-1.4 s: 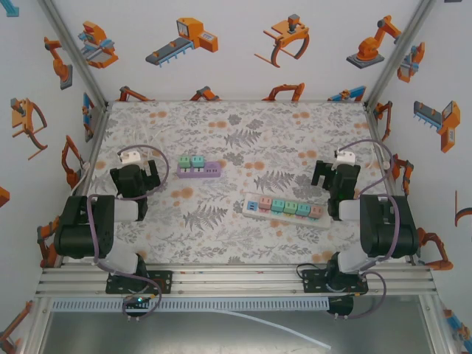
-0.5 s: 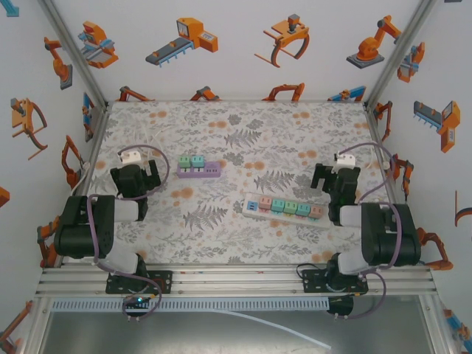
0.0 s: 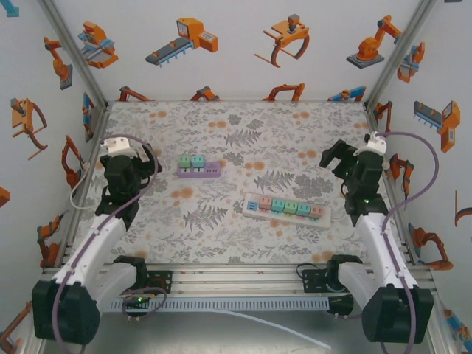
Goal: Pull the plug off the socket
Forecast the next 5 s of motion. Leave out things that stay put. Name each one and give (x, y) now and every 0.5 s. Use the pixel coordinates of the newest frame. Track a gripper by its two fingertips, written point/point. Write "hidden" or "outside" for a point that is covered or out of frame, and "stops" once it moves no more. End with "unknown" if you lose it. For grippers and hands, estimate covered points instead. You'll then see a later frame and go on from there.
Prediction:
white power strip: (287, 211) (285, 211) (284, 210) (279, 212) (267, 217) (256, 222) (240, 226) stops
pink plug: (316, 212) (315, 211) (313, 209) (308, 211) (296, 215) (285, 219) (269, 220) (265, 220) stops
teal plug: (303, 209) (302, 209) (301, 208) (295, 210) (284, 215) (272, 219) (256, 221) (252, 221) stops
green plug: (291, 207) (289, 207) (288, 207) (283, 208) (271, 213) (259, 219) (243, 222) (239, 223) stops
teal plug: (277, 205) (276, 205) (275, 205) (270, 207) (258, 213) (246, 218) (230, 223) (226, 224) stops
pink plug: (265, 203) (264, 203) (262, 203) (257, 206) (245, 212) (233, 217) (216, 224) (212, 225) stops
robot's left gripper: (123, 153)/(151, 146) (209, 176)/(232, 173) (228, 184)/(246, 182) (232, 187)/(247, 185) (225, 203)/(237, 201) (204, 208)/(219, 203) (190, 217)/(203, 212) (172, 209)/(188, 202) (173, 212)/(191, 207) (176, 220)/(193, 216) (177, 224)/(194, 220)
robot's right gripper: (334, 143)/(356, 154) (325, 179)/(344, 196) (335, 200)/(346, 211) (327, 196)/(334, 204) (315, 202)/(322, 210) (310, 212)/(315, 220) (288, 209)/(294, 216) (284, 183)/(300, 188) (264, 214)/(268, 193) (256, 224)/(256, 210) (254, 223)/(254, 215)

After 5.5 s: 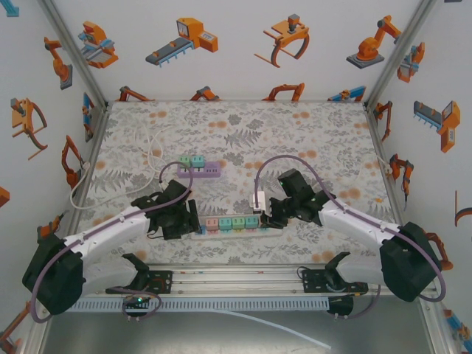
pink plug: (265, 221) (265, 218) (265, 216) (253, 190) (272, 191) stops
robot's left gripper: (180, 225)/(197, 220) (181, 225)/(197, 220) (176, 221)/(193, 217) (188, 192)/(205, 191) (206, 187)/(225, 194) (204, 186)/(223, 194) (190, 184)/(212, 191) (188, 187)/(210, 194) (170, 194)/(197, 196) (165, 205)/(192, 204) (170, 214)/(196, 212)
robot's right gripper: (254, 223)/(253, 215) (254, 223)/(254, 214) (256, 218)/(256, 209) (250, 178)/(255, 173) (278, 176)/(282, 180) (276, 179)/(282, 186) (284, 172)/(295, 179) (273, 165)/(285, 159) (246, 215)/(248, 197) (244, 225)/(243, 211) (243, 223)/(243, 215)

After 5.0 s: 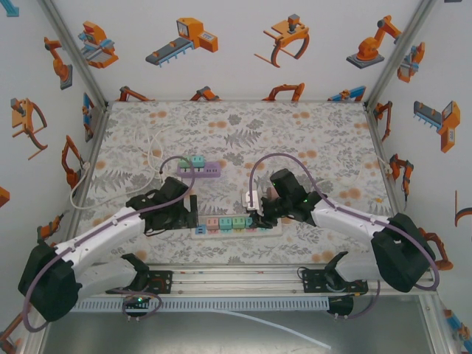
teal plug: (251, 222) (251, 222) (252, 222) (252, 222) (253, 217) (251, 200) (253, 192) (253, 194) (252, 194) (254, 195) (256, 196)
robot's left gripper: (170, 214)/(196, 212) (175, 219)/(199, 216) (175, 220)/(199, 217) (175, 220)/(200, 217) (175, 219)/(199, 216) (175, 209)/(200, 208) (201, 189)/(221, 197) (211, 192)/(230, 202) (207, 191)/(227, 200) (205, 189)/(226, 199) (200, 188)/(222, 197)
robot's right gripper: (243, 223)/(243, 215) (243, 223)/(242, 215) (243, 222)/(243, 214) (243, 222)/(243, 214) (243, 219)/(244, 210) (242, 196)/(245, 189) (255, 173)/(261, 172) (261, 180)/(267, 183) (257, 178)/(264, 182) (261, 183)/(269, 186) (266, 177)/(276, 181)

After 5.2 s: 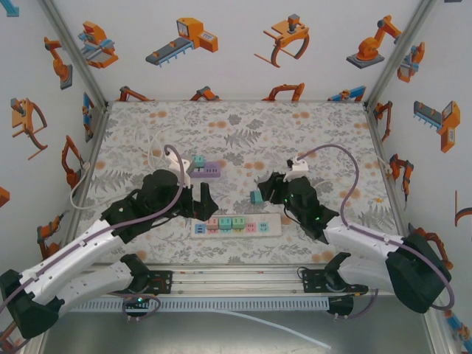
green plug: (238, 223) (238, 223) (238, 223) (238, 223) (238, 223) (238, 223) (237, 222) (235, 213) (233, 199) (239, 191) (238, 198)
robot's left gripper: (194, 187)/(217, 195) (173, 191)/(200, 193) (164, 203)/(190, 201) (166, 212)/(192, 210) (171, 216)/(196, 214) (175, 219)/(200, 217) (177, 218)/(202, 216) (176, 217)/(201, 216) (177, 207)/(202, 206) (185, 193)/(208, 198) (189, 194)/(211, 200)
robot's right gripper: (265, 174)/(276, 174) (244, 194)/(252, 182) (235, 222)/(236, 204) (230, 228)/(230, 216) (229, 225)/(229, 217) (229, 225)/(229, 217) (228, 223)/(228, 215) (227, 218)/(228, 210) (228, 188)/(233, 182) (244, 177)/(250, 178) (241, 183)/(247, 185)

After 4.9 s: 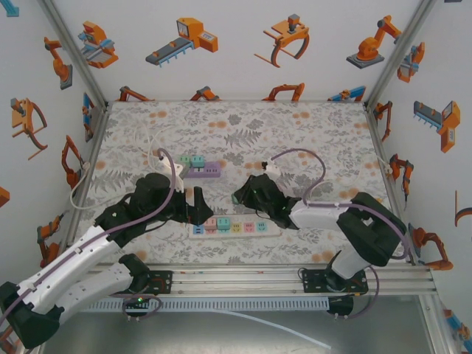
robot's left gripper: (189, 194)/(211, 200) (189, 195)/(211, 201) (188, 195)/(211, 201) (188, 195)/(210, 201) (181, 196)/(205, 200) (164, 205)/(190, 204) (165, 212)/(191, 211) (169, 216)/(195, 215) (171, 220)/(197, 219) stops
robot's right gripper: (242, 183)/(248, 185) (240, 184)/(246, 186) (242, 184)/(250, 188) (246, 179)/(255, 182) (249, 171)/(260, 169) (231, 202)/(238, 187) (223, 222)/(223, 206) (216, 227)/(216, 215) stops

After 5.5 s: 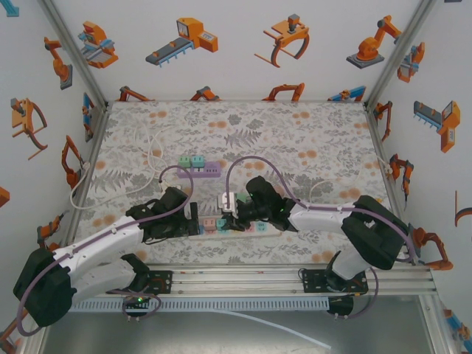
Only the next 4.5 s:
teal plug: (223, 224) (225, 225) (223, 217) (220, 201) (223, 192) (218, 193) (219, 195) stops
robot's left gripper: (172, 222)/(197, 220) (174, 222)/(198, 219) (174, 222)/(199, 219) (168, 217)/(193, 214) (178, 197)/(201, 200) (179, 197)/(201, 201) (179, 198)/(202, 201) (179, 198)/(202, 202) (170, 199)/(195, 200) (163, 206)/(188, 203)
robot's right gripper: (216, 224)/(216, 216) (219, 225)/(219, 217) (218, 221)/(219, 212) (218, 189)/(223, 183) (229, 179)/(235, 179) (223, 179)/(229, 180) (223, 179)/(230, 181) (228, 181)/(237, 182) (228, 178)/(240, 173) (216, 215)/(222, 197)

